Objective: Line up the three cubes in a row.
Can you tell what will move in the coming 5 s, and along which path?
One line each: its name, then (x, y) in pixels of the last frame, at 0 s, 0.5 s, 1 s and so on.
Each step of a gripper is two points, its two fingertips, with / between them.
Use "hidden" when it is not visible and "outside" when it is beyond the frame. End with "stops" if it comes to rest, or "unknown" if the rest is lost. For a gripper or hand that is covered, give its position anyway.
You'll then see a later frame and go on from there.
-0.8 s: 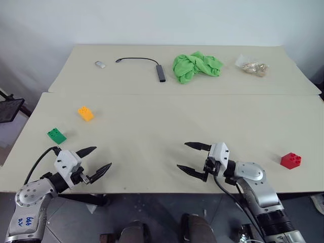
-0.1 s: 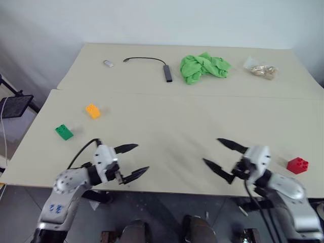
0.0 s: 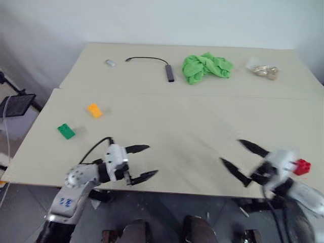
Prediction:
red toy cube: (301, 167) (293, 161) (297, 164) (298, 164) (254, 154) (177, 141) (170, 139) (169, 138) (171, 138) stops
green toy cube: (66, 131) (60, 135) (64, 133) (66, 132) (60, 135) (55, 136) (57, 135) (56, 136) (59, 134) (61, 132) (68, 131)
yellow toy cube: (95, 111) (89, 113) (92, 112) (94, 111) (89, 113) (84, 114) (86, 113) (85, 113) (88, 112) stops
left gripper: (150, 146)/(158, 170) (168, 145)/(172, 169) (164, 148)/(169, 171) (161, 148)/(167, 172) (149, 147)/(156, 169) (120, 151)/(133, 169) (83, 145)/(104, 156) (25, 168)/(52, 163) (35, 151)/(60, 143) (46, 133)/(68, 126) (60, 130)/(72, 126)
right gripper: (237, 140)/(220, 157) outside outside (299, 157)/(287, 162) (255, 150)/(249, 157) (176, 134)/(175, 145) (172, 115)/(170, 136) (192, 127)/(188, 150) (191, 133)/(187, 156) (184, 134)/(181, 158) (184, 136)/(180, 160)

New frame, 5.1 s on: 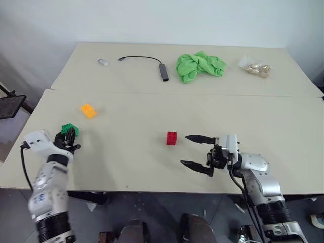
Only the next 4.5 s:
green toy cube: (70, 130) (133, 135) (138, 136) (140, 136) (143, 135) (140, 136) stops
yellow toy cube: (89, 111) (88, 111) (86, 112) (87, 111) (91, 110) (87, 111) (85, 114) (96, 120) (108, 135) (108, 139)
left gripper: (64, 131)/(72, 127) (132, 128)/(136, 138) (140, 127)/(142, 145) (69, 137)/(88, 148) (53, 128)/(77, 131) (68, 114)/(91, 119) (82, 108)/(101, 116) (96, 116)/(107, 124) (111, 131)/(115, 142) (112, 129)/(114, 147)
right gripper: (185, 137)/(180, 161) (201, 133)/(195, 155) (199, 137)/(192, 160) (190, 128)/(183, 151) (188, 121)/(180, 145) (189, 123)/(180, 147) (191, 125)/(181, 148) (190, 125)/(181, 148) (191, 127)/(183, 151) (191, 131)/(184, 155)

